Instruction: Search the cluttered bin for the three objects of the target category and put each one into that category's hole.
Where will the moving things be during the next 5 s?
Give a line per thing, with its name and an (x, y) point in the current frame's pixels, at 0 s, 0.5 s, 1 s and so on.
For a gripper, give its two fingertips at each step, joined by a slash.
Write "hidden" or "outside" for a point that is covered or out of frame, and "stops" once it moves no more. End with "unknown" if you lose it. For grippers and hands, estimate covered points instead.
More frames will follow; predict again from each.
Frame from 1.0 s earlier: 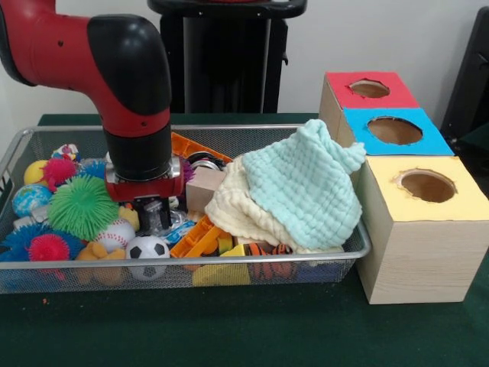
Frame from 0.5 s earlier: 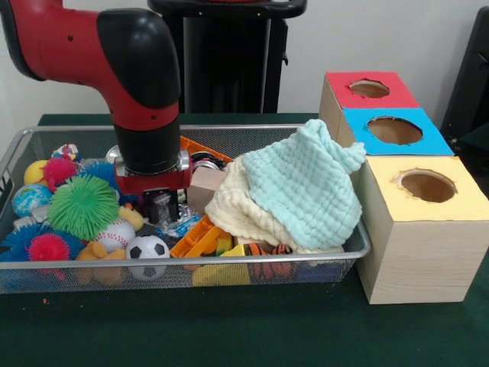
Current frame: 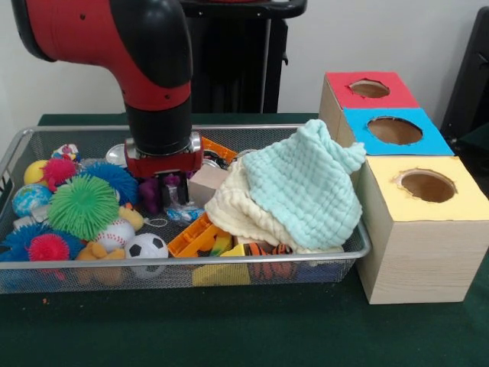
small clear plastic bottle with blue label: (186, 210) (195, 179) (206, 142) (230, 116) (291, 96) (339, 93) (358, 103) (368, 118) (394, 114) (383, 123) (388, 127)
black two-finger robot gripper: (167, 207)/(183, 204) (174, 169)/(190, 166) (185, 130)/(199, 127) (209, 104)/(222, 101) (268, 84)/(283, 81) (315, 81)/(331, 77) (335, 92)/(351, 88) (346, 106)/(361, 102) (376, 103)/(392, 99) (359, 109)/(397, 102) (342, 105)/(381, 100)

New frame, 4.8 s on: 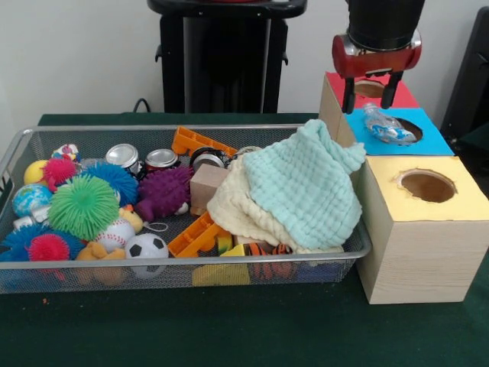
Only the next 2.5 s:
black two-finger robot gripper: (347, 113)/(385, 108) (334, 94)/(375, 88) (322, 71)/(345, 68) (346, 56)/(359, 56) (365, 59)/(378, 58) (370, 67)/(383, 66)

